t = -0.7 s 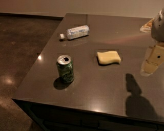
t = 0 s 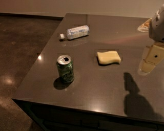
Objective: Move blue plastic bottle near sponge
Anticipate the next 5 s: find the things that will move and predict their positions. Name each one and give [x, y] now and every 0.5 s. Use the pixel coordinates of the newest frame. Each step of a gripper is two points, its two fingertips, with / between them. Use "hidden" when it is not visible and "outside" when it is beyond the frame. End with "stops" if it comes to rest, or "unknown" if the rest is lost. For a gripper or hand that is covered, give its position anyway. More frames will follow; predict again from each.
robot gripper: [142, 73]/[139, 30] [130, 68]/[125, 29] [118, 63]/[111, 29] [107, 59]/[99, 28] [100, 57]/[90, 28] [94, 53]/[84, 25] [90, 48]/[78, 21] [86, 44]/[73, 17] [85, 41]/[70, 15] [85, 38]/[68, 14] [86, 38]/[69, 17]

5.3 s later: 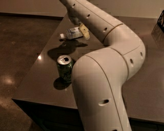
clear plastic bottle with blue label: [76, 33] [76, 33] [76, 33] [77, 35] [78, 35] [80, 35] [86, 37] [93, 39] [95, 43] [96, 45] [94, 43]
robot gripper: [88, 39]/[70, 20] [87, 40]/[70, 25] [85, 40]/[71, 27] [81, 38]/[73, 31] [82, 38]/[74, 31] [84, 39]/[76, 32] [90, 41]/[82, 33] [96, 44]/[88, 35] [100, 48]/[91, 39] [100, 50]/[91, 41] [99, 49]/[90, 40]

